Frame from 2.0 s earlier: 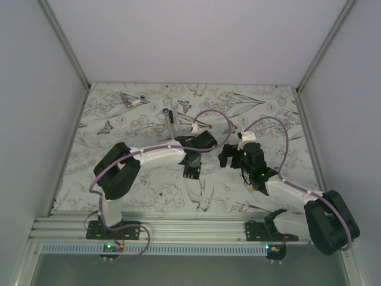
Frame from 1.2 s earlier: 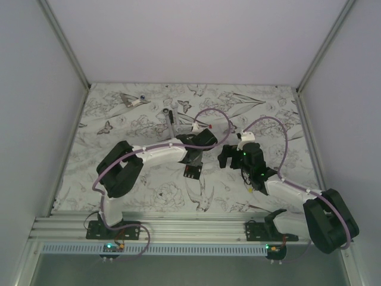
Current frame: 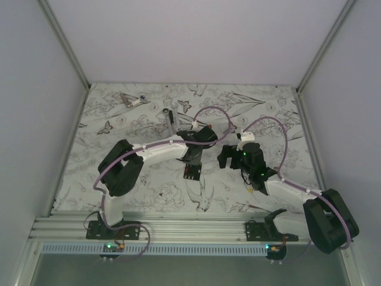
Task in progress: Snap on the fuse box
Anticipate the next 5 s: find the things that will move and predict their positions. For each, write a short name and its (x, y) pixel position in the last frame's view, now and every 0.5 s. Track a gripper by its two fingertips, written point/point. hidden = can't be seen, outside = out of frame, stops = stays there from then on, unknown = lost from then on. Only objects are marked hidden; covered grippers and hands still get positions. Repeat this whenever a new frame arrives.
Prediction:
robot's left gripper: (191, 163)/(193, 163) (192, 164)/(193, 164) (192, 164)/(193, 164) (192, 164)/(193, 164) (191, 163)/(198, 165) (185, 153)/(200, 155) (152, 165)/(171, 163) (147, 173)/(167, 168) (148, 172)/(167, 168) (149, 173)/(168, 168) (154, 171)/(173, 166)
robot's right gripper: (218, 157)/(236, 155) (218, 157)/(236, 155) (218, 157)/(235, 155) (218, 157)/(235, 155) (218, 157)/(235, 155) (216, 158)/(233, 155) (207, 138)/(222, 134) (204, 129)/(214, 126) (204, 126)/(212, 124) (207, 133)/(211, 132) (213, 157)/(218, 155)

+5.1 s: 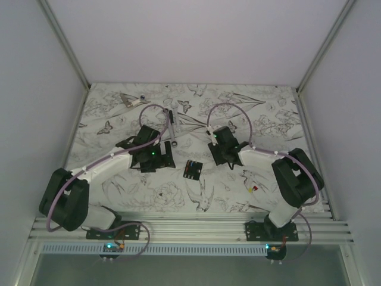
robot's right gripper: (215, 160)/(221, 157) (207, 126)/(212, 124) (206, 122)/(209, 121) (211, 138)/(212, 138) (216, 156)/(219, 154) (213, 156)/(223, 153) (216, 157)/(225, 154) (220, 162)/(231, 159) (219, 160)/(227, 158) (219, 161)/(225, 159) (218, 160)/(224, 159)

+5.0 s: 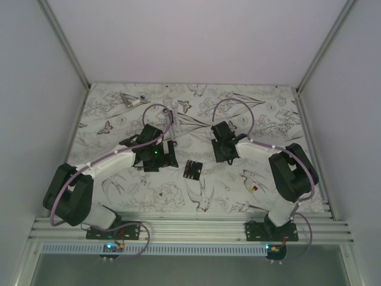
robot's left gripper: (159, 170)/(178, 166) (160, 170)/(178, 166) (166, 165)/(183, 160) (174, 160)/(186, 155) (183, 155)/(192, 157) (187, 151)/(191, 151) (189, 150)/(191, 150) (189, 151)/(189, 152) (187, 152)/(187, 152) (193, 165)/(193, 165) (196, 168)/(196, 168)
robot's right gripper: (218, 160)/(224, 159) (219, 160)/(223, 159) (210, 158)/(213, 157) (201, 153)/(204, 151) (192, 146)/(194, 146) (188, 144)/(191, 144) (187, 145)/(189, 145) (186, 146)/(189, 147) (196, 141)/(200, 138) (198, 161)/(198, 155) (196, 166)/(195, 160)

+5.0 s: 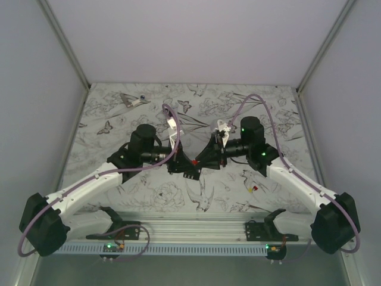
robot's left gripper: (196, 168)/(196, 168) (196, 169)/(196, 169) (187, 172)/(195, 181) (183, 180)/(198, 190) (198, 174)/(214, 183) (202, 170)/(218, 178) (172, 163)/(190, 164) (155, 169)/(172, 163) (156, 171)/(172, 165) stops
robot's right gripper: (196, 165)/(195, 160) (194, 164)/(194, 164) (200, 149)/(200, 149) (222, 143)/(222, 143) (229, 142)/(229, 142) (228, 143)/(228, 143) (208, 151)/(208, 151) (196, 159)/(196, 159) (195, 162)/(195, 162) stops

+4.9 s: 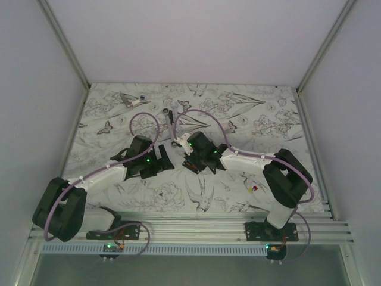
black fuse box: (193, 163) (193, 163) (196, 161) (196, 161) (199, 163) (199, 164) (200, 164) (200, 164) (200, 163) (201, 159) (196, 165)

